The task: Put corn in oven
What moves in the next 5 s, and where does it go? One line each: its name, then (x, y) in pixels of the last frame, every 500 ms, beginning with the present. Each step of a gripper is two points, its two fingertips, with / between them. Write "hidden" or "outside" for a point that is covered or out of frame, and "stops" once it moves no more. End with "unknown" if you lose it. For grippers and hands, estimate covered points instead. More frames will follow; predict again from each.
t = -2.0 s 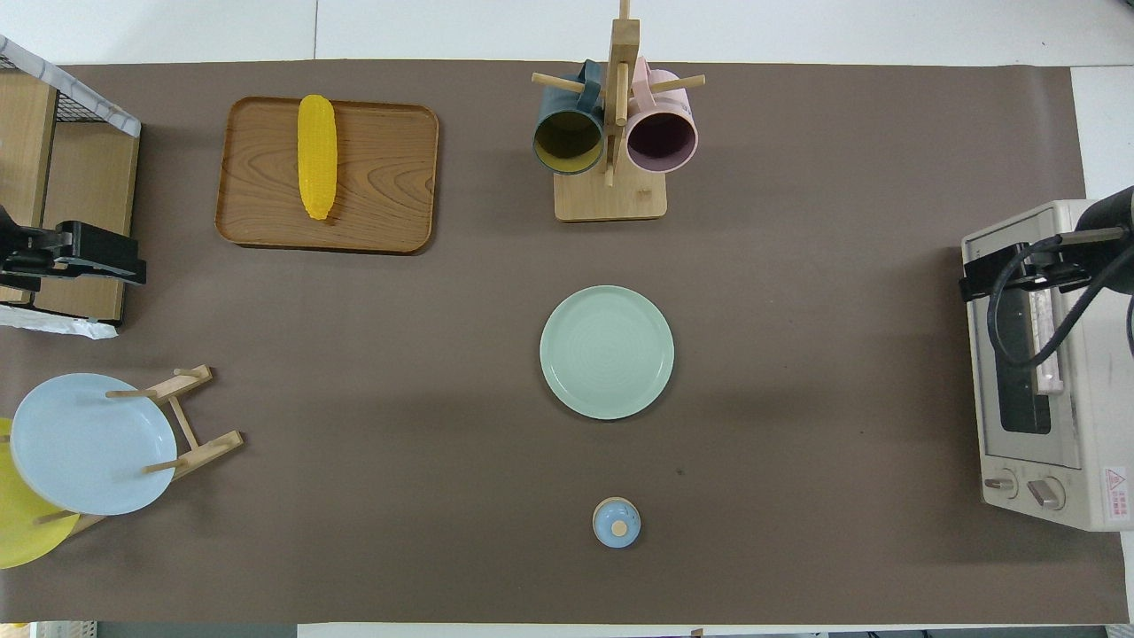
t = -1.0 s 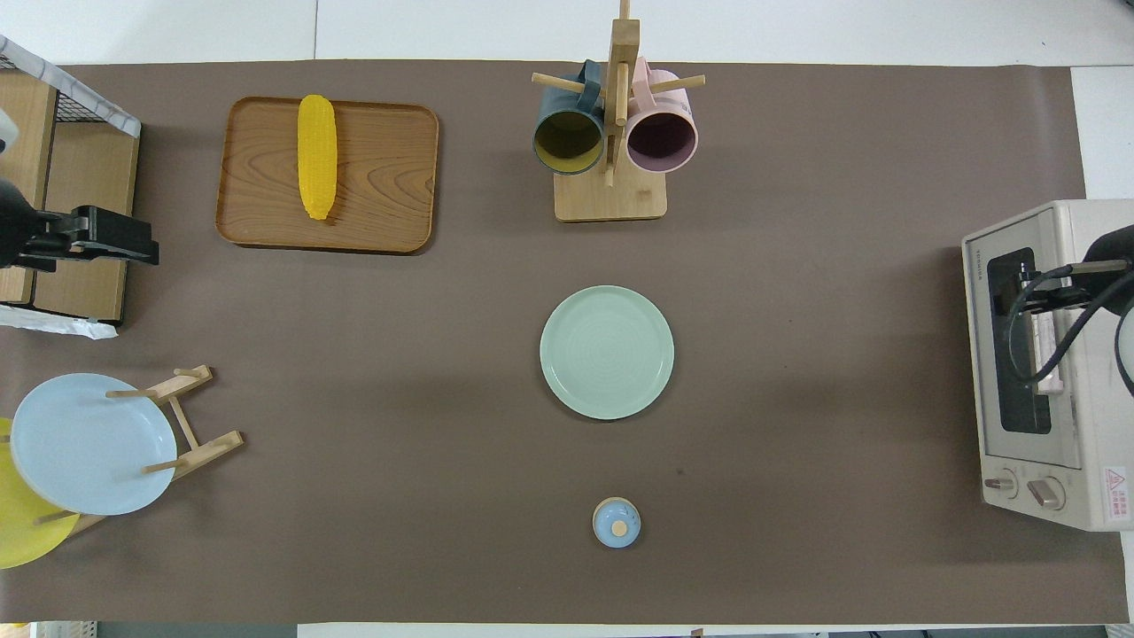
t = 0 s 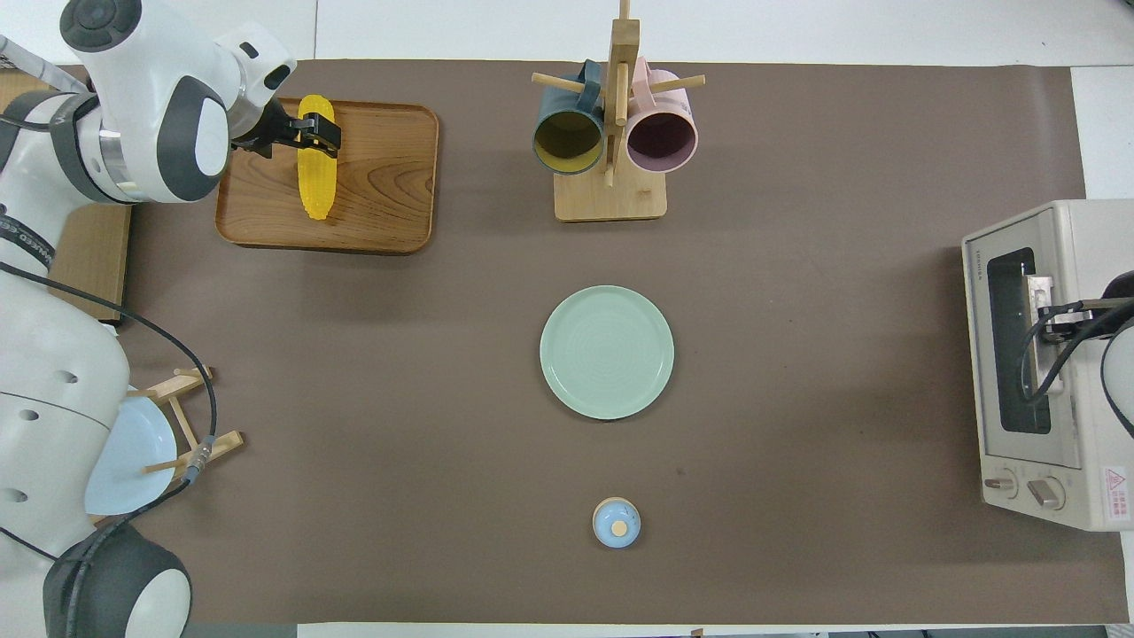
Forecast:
yellow corn cob: (317, 156) (317, 156) (322, 152) (374, 189) (543, 316) (603, 358) (608, 359) hidden hidden (611, 354) (619, 351)
toaster oven door with glass window: (1022, 337) (1005, 337) (961, 341) (929, 345) (921, 347) stops
robot's left gripper: (333, 151)/(272, 151) (355, 151)/(297, 150) (345, 151)/(310, 149) (383, 168)/(343, 171) (571, 311)/(530, 313) (628, 355)/(591, 355) (624, 342)/(562, 344) (442, 257)/(368, 267) (250, 221)/(168, 234) (196, 292)/(100, 305) (192, 282)/(99, 296)
robot's right gripper: (1050, 335)/(1050, 335) (1037, 335)/(1036, 335) (919, 328)/(918, 328) (861, 317)/(860, 317) (840, 312)/(839, 312) (802, 282)/(801, 282) (754, 285)/(741, 284) (681, 283)/(655, 280) (548, 321)/(525, 316) (557, 337)/(530, 332) (554, 345)/(548, 344)

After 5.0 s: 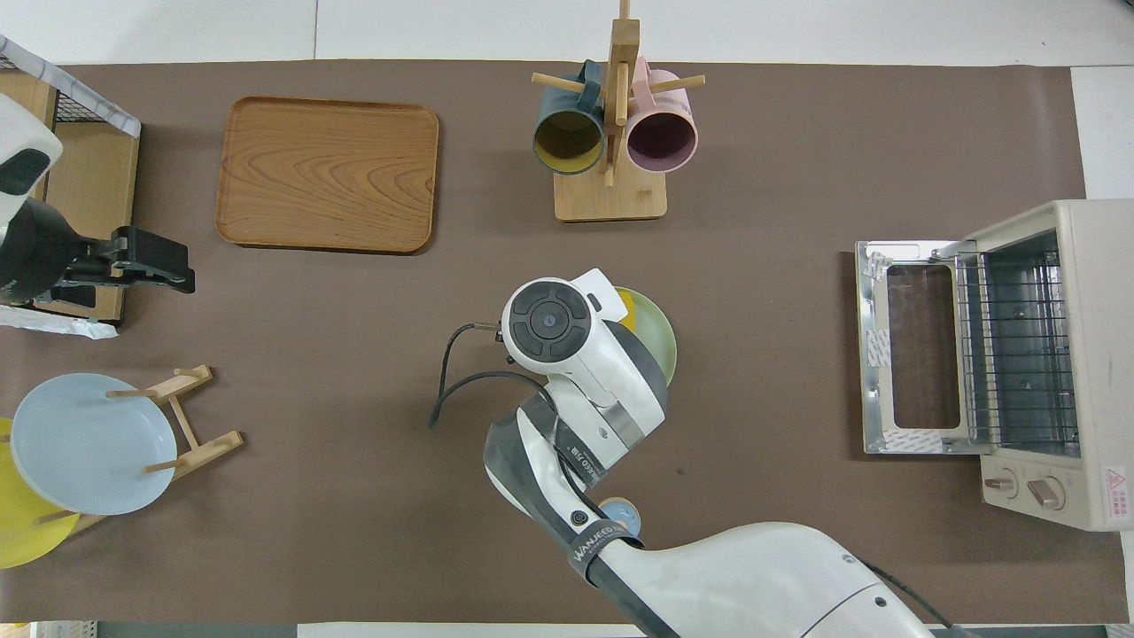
yellow corn cob: (615, 353) (662, 329) (807, 325) (957, 322) hidden hidden hidden hidden (1038, 347) stops
pale green plate: (610, 351) (640, 327) hidden hidden hidden hidden hidden hidden hidden (1033, 346) (1033, 346)
robot's left gripper: (190, 282)/(96, 297) (208, 283)/(115, 296) (199, 280)/(106, 294) (185, 277)/(90, 282) (187, 267)/(92, 272) (187, 264)/(91, 268) (176, 263)/(80, 268) (165, 262)/(70, 269) stops
robot's right gripper: (556, 346)/(547, 344) (583, 323)/(581, 323) (701, 286)/(699, 286) (864, 299)/(862, 299) (971, 328)/(969, 328) (960, 338)/(958, 338) (960, 345)/(955, 345) (964, 341)/(942, 343) (943, 320)/(920, 322) (845, 318)/(845, 318) (831, 336)/(830, 336)

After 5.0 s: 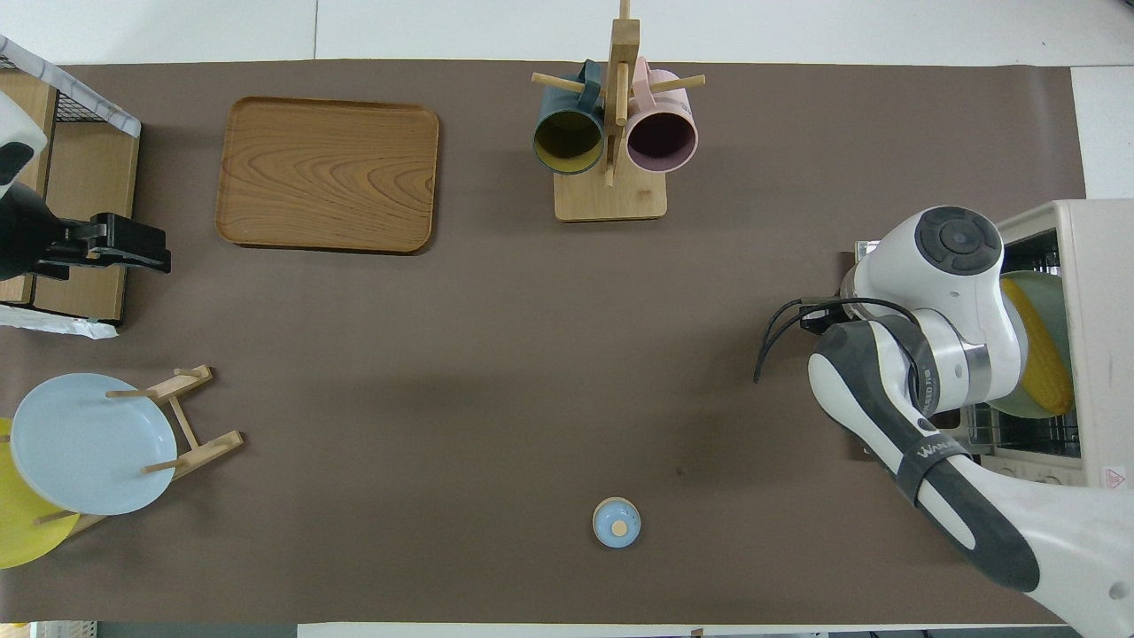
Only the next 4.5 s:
toaster oven door with glass window: (920, 347) (920, 347) (954, 344) (990, 340) (1022, 337) stops
robot's right gripper: (831, 336)/(830, 336) (850, 348)/(849, 348) (867, 346)/(866, 346) (972, 334)/(971, 334) (1047, 340)/(1046, 340) (1077, 330)/(1051, 334) (1048, 309)/(974, 321) (1063, 303)/(973, 315) (1048, 293)/(955, 302) unknown

